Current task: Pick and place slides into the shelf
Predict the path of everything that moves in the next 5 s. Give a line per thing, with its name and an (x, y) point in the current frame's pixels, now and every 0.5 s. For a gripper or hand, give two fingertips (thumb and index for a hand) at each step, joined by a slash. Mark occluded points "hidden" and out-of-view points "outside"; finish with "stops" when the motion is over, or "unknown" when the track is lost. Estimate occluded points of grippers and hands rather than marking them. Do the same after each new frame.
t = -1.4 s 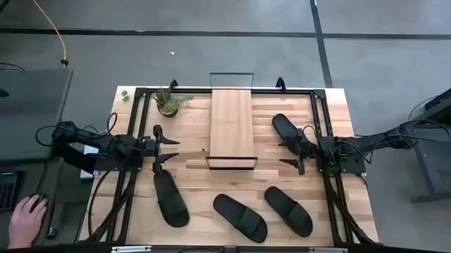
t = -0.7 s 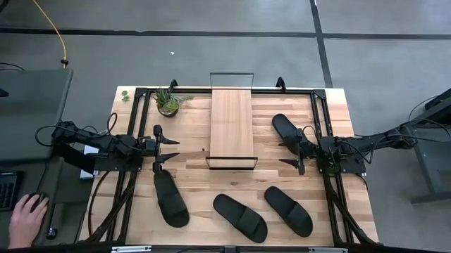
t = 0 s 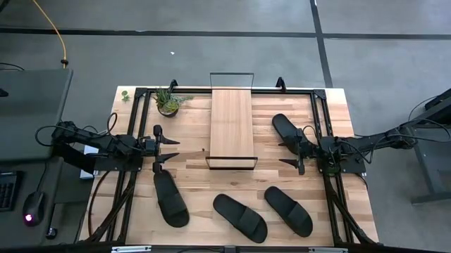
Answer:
robot's left gripper: (180, 144)/(180, 153) (180, 144)/(180, 153) (180, 144)/(180, 153) (180, 144)/(180, 153) (180, 144)/(180, 153) (180, 144)/(180, 153) (180, 144)/(180, 153) (179, 142)/(179, 151) (179, 142)/(179, 151) (176, 138)/(176, 147) (169, 130)/(170, 139)
robot's right gripper: (278, 159)/(278, 145) (278, 159)/(278, 145) (278, 159)/(278, 145) (278, 159)/(278, 145) (278, 159)/(278, 145) (278, 159)/(278, 145) (278, 159)/(278, 145) (278, 159)/(278, 145) (278, 159)/(278, 145) (278, 158)/(278, 144) (278, 148)/(280, 135)

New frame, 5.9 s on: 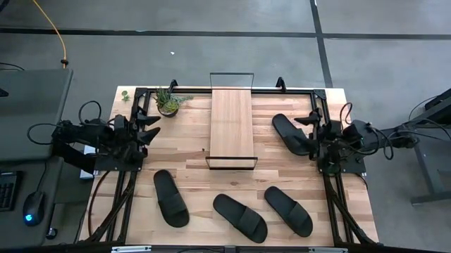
robot's right gripper: (292, 136)/(292, 120) (265, 155)/(263, 138) (249, 177)/(246, 160) (250, 180)/(250, 164) (253, 195)/(253, 180) (257, 209)/(255, 194) (256, 220)/(253, 205) (257, 228)/(254, 213) (257, 230)/(254, 215) (254, 221)/(253, 210) (252, 214)/(252, 211)

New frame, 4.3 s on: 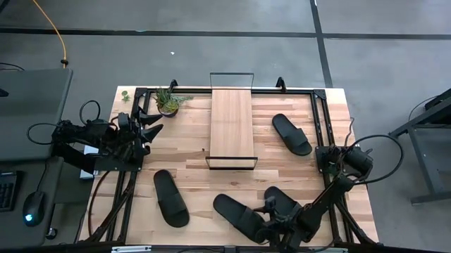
black slide sandal: (240, 219) (238, 216) (236, 213) (233, 210) (229, 204) (221, 190) (214, 169) (218, 150) (223, 132) (230, 117) (236, 109)
robot's right gripper: (255, 224)/(253, 210) (253, 217)/(252, 211) (251, 208)/(251, 208) (247, 201)/(247, 201) (243, 193)/(243, 193) (235, 180)/(235, 180) (231, 157)/(231, 157) (230, 135)/(230, 135) (231, 122)/(231, 122) (245, 109)/(245, 109) (250, 100)/(250, 100)

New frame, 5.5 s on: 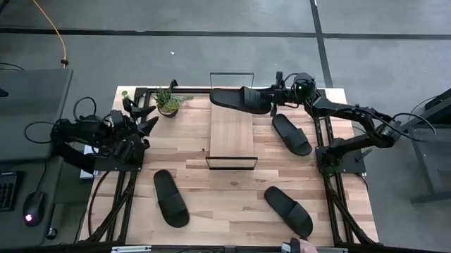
black slide sandal: (241, 100) (236, 100) (229, 96) (228, 93) (229, 91) (230, 91) (231, 92) (232, 93) stops
hand on the right: (295, 246)/(300, 240) (286, 242)/(291, 235) (276, 232)/(281, 225) (274, 226)/(280, 220) (276, 224)/(282, 218) stops
robot's left gripper: (157, 107)/(160, 116) (167, 112)/(170, 120) (170, 114)/(174, 123) stops
robot's right gripper: (255, 92)/(255, 92) (250, 92)/(250, 92) (242, 88)/(242, 88) (241, 85)/(241, 85) (242, 83)/(242, 83) (243, 83)/(243, 83) (244, 83)/(244, 83) (246, 84)/(246, 84) stops

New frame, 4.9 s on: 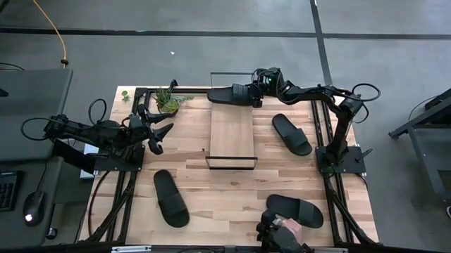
wooden shelf with black metal frame: (232, 124) (232, 124) (232, 124) (233, 124) (236, 124) (237, 124) (239, 124) stops
hand on the right: (278, 223)/(285, 218) (279, 223)/(285, 218) (283, 218)/(292, 220) (284, 218)/(294, 220) (286, 219)/(297, 222) (289, 220)/(301, 224) (291, 221)/(304, 227) (293, 223)/(306, 230) (295, 228)/(308, 235) (302, 239)/(314, 247) outside
robot's right gripper: (245, 87)/(245, 87) (245, 87)/(245, 86) (247, 91)/(248, 85) (248, 91)/(249, 84) (251, 91)/(252, 84) (252, 91)/(253, 84) (255, 92)/(256, 85) (257, 93)/(258, 86) (258, 94)/(259, 87) (259, 96)/(261, 89) (261, 105)/(263, 98)

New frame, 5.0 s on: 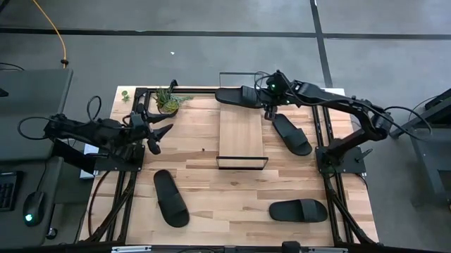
robot's left gripper: (171, 116)/(174, 124) (172, 120)/(174, 129) (173, 128)/(173, 137) stops
robot's right gripper: (261, 105)/(263, 98) (267, 116)/(269, 109) (271, 128)/(273, 121) (281, 134)/(284, 126) (286, 142)/(289, 135) (295, 142)/(298, 135) (295, 147)/(298, 140) (293, 150)/(297, 143) (294, 151)/(297, 144) (297, 152)/(300, 146) (299, 150)/(302, 145)

